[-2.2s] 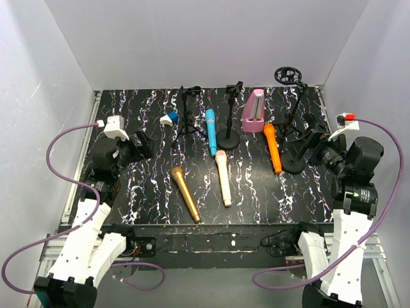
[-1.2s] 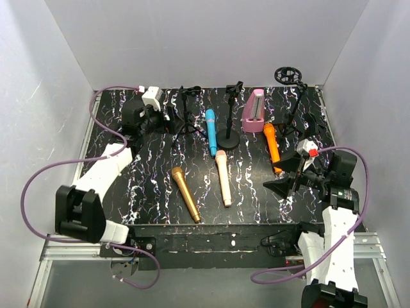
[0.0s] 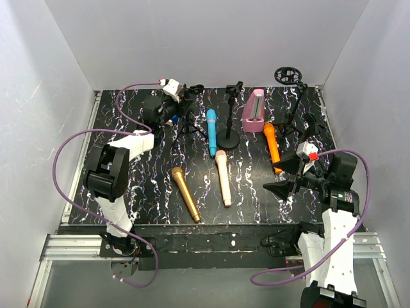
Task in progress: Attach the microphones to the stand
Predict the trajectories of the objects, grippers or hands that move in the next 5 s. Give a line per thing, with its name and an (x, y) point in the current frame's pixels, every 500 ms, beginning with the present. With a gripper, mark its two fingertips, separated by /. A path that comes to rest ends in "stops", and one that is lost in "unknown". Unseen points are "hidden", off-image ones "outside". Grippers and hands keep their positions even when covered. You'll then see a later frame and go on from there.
black tripod stand with clip: (189, 118) (184, 115) (175, 122) (156, 150) (150, 155) (143, 160) (141, 164) stops
robot's left gripper: (191, 99)/(193, 100) (188, 90)/(190, 91) (173, 103)/(175, 104) (149, 131)/(151, 132) (131, 140)/(134, 140) (130, 142)/(132, 142) (124, 147)/(138, 144) (113, 154)/(137, 146) (128, 121)/(153, 115) (186, 119)/(206, 120) (198, 136)/(213, 137)

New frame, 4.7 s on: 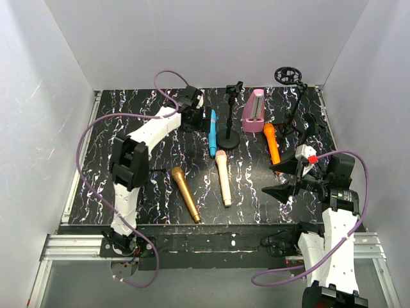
blue microphone: (211, 132) (212, 132) (199, 118) (185, 104) (187, 96) (226, 96) (234, 94) (231, 93) (225, 104) (223, 109) (219, 110)
robot's left gripper: (192, 132)/(208, 132) (200, 137)/(214, 138) (202, 137)/(207, 138) (192, 128)/(198, 128) (181, 104)/(186, 103) (235, 112)/(241, 113) (241, 109)/(247, 109) (232, 109)/(249, 108) (210, 95)/(224, 89) (230, 107)/(242, 105) (231, 104)/(237, 104)
robot's right gripper: (262, 187)/(269, 167) (262, 188)/(269, 168) (262, 188)/(269, 168) (263, 185)/(269, 166) (257, 180)/(256, 159) (242, 147)/(247, 131) (233, 129)/(240, 120) (231, 126)/(234, 122) (230, 137)/(231, 132) (230, 142)/(231, 136) (230, 142)/(230, 136)

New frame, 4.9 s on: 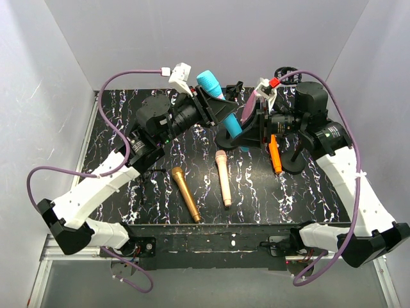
blue microphone: (223, 110) (194, 111) (122, 103) (149, 105) (135, 100) (132, 102) (132, 109) stops
robot's left gripper: (231, 104)/(237, 104) (202, 105)/(209, 108) (134, 93)/(145, 95) (146, 94)/(156, 97) (131, 96)/(141, 96) (130, 98)/(139, 99) (131, 107)/(140, 108) (132, 110)/(141, 111) (133, 111)/(141, 113) (132, 110)/(141, 110) (124, 123)/(150, 122)
robot's right gripper: (230, 142)/(231, 136) (235, 144)/(236, 127) (248, 170)/(247, 150) (250, 187)/(250, 169) (253, 189)/(254, 171) stops

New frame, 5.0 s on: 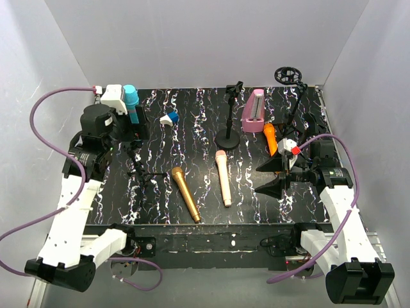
black tripod stand with clip: (142, 169) (142, 169) (142, 169) (142, 169) (142, 169) (141, 164) (135, 148) (122, 119) (124, 114) stops
blue microphone: (133, 112) (133, 112) (133, 112) (133, 112) (133, 112) (131, 103) (123, 85) (106, 56) (112, 52) stops
robot's left gripper: (123, 123)/(150, 122) (113, 128)/(141, 128) (110, 155)/(136, 154) (123, 172)/(144, 165) (133, 163)/(146, 160) (134, 150)/(136, 150) (131, 127)/(133, 127) (114, 101)/(116, 101) (117, 97)/(119, 97) (116, 99)/(119, 99) (113, 101)/(122, 100)

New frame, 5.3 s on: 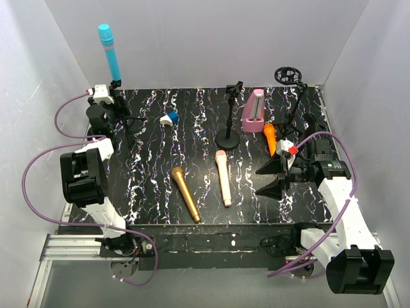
black tripod stand with ring mount: (291, 107) (291, 107) (291, 107) (291, 107) (291, 107) (291, 107) (292, 106) (292, 105) (291, 106) (291, 106) (283, 107)
robot's left gripper: (108, 101)/(125, 100) (98, 107)/(120, 100) (153, 131)/(168, 129) (202, 146)/(219, 151) (185, 143)/(204, 151) (169, 161)/(188, 173) stops
robot's right gripper: (255, 191)/(255, 172) (256, 191)/(257, 172) (258, 190)/(261, 171) (265, 182)/(274, 166) (300, 111)/(325, 105) (302, 97)/(325, 93) (298, 98)/(316, 96) (295, 93)/(306, 90) (292, 94)/(298, 92) (291, 96)/(295, 94) (298, 71)/(302, 69)

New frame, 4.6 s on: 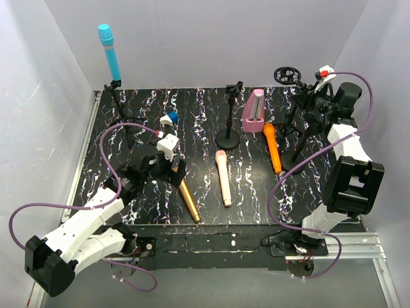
black tripod stand with ring mount: (291, 107) (281, 107) (270, 107) (256, 120) (253, 136) (250, 152) (248, 161) (248, 163) (249, 166) stops
gold microphone: (186, 194) (186, 194) (186, 194) (186, 194) (186, 194) (186, 194) (186, 194) (186, 194) (186, 194) (185, 194) (181, 187)
robot's left gripper: (166, 161)/(186, 172) (166, 161)/(186, 172) (165, 160)/(185, 172) (164, 160)/(185, 169) (167, 170)/(186, 172) (171, 174)/(190, 174) (174, 178)/(193, 175) (173, 189)/(191, 181) (174, 194)/(192, 187) (179, 187)/(190, 184) (175, 180)/(182, 180)
robot's right gripper: (291, 96)/(295, 94) (298, 70)/(302, 68) (285, 69)/(288, 66) (251, 113)/(253, 109) (243, 138)/(245, 134) (247, 143)/(249, 139) (248, 146)/(250, 142) (252, 171)/(256, 153) (261, 179)/(267, 161) (263, 181)/(269, 163) (263, 183)/(268, 165)

